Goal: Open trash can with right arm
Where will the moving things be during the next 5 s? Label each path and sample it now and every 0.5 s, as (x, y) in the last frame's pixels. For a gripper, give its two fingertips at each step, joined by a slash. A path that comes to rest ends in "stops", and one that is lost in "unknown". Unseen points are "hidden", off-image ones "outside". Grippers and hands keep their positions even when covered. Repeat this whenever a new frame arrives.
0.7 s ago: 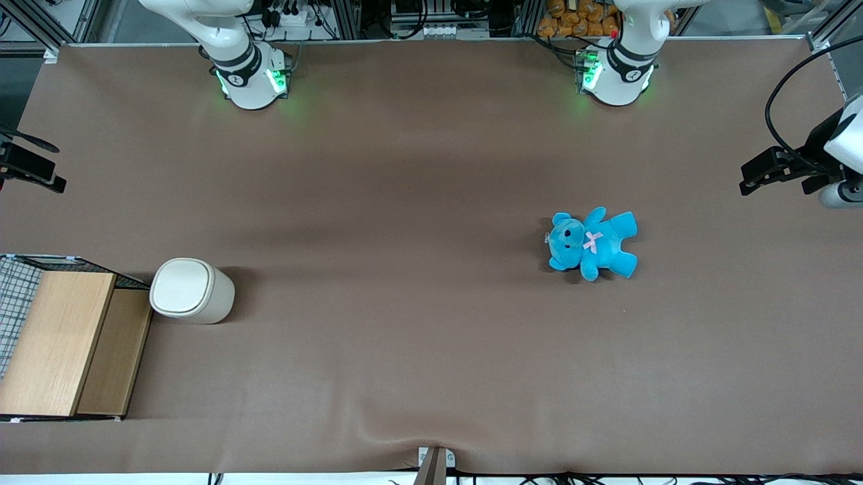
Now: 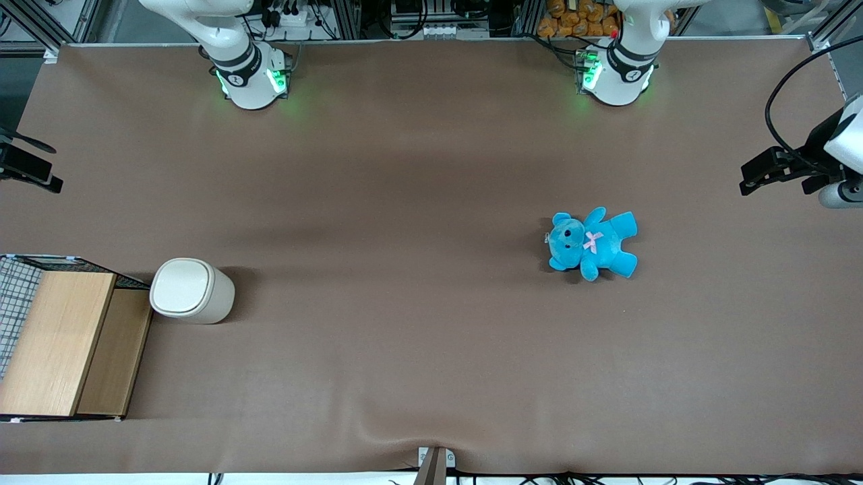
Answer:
left gripper: (62, 182)/(59, 190) (82, 208)/(80, 216) (102, 234)/(101, 241) (122, 259)/(121, 266) (133, 268)/(132, 275) (145, 278)/(143, 283) (154, 283)/(153, 288) (162, 283)/(161, 288) (165, 283)/(164, 288) (156, 275)/(154, 281) (136, 259)/(134, 266)

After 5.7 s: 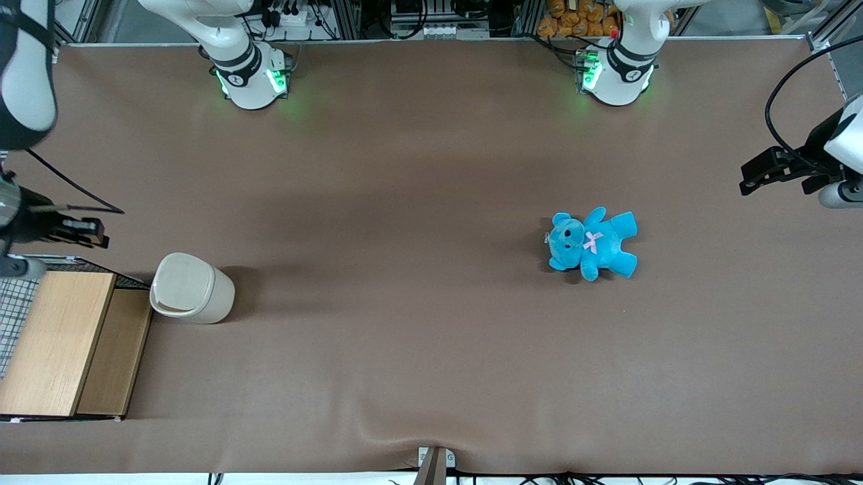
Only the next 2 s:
left gripper: (109, 238)/(106, 247) (84, 184)/(81, 193) (63, 142)/(61, 151) (58, 139)/(55, 148) (53, 135)/(49, 145)

